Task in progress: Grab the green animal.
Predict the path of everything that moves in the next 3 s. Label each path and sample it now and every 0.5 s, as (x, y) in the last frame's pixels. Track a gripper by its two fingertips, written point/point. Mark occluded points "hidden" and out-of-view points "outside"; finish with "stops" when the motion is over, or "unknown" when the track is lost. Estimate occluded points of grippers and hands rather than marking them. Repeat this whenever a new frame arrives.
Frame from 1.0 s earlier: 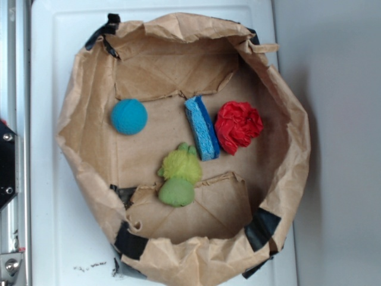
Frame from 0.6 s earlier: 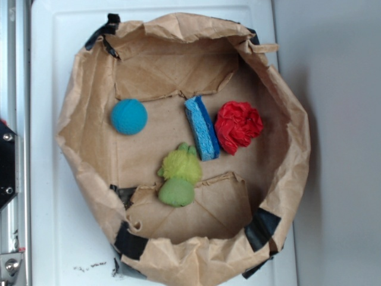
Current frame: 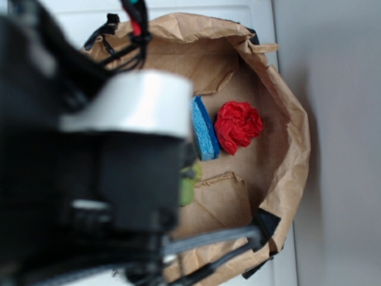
green plush animal: (180, 175) (180, 175) (180, 175) (180, 175) (180, 178) (180, 184) hidden
black robot gripper: (134, 143)/(128, 229) (155, 100)/(148, 181) (164, 101)/(158, 176) (179, 105)/(185, 168) (180, 131)/(191, 179) (166, 160)/(175, 189) (135, 162)/(144, 189)

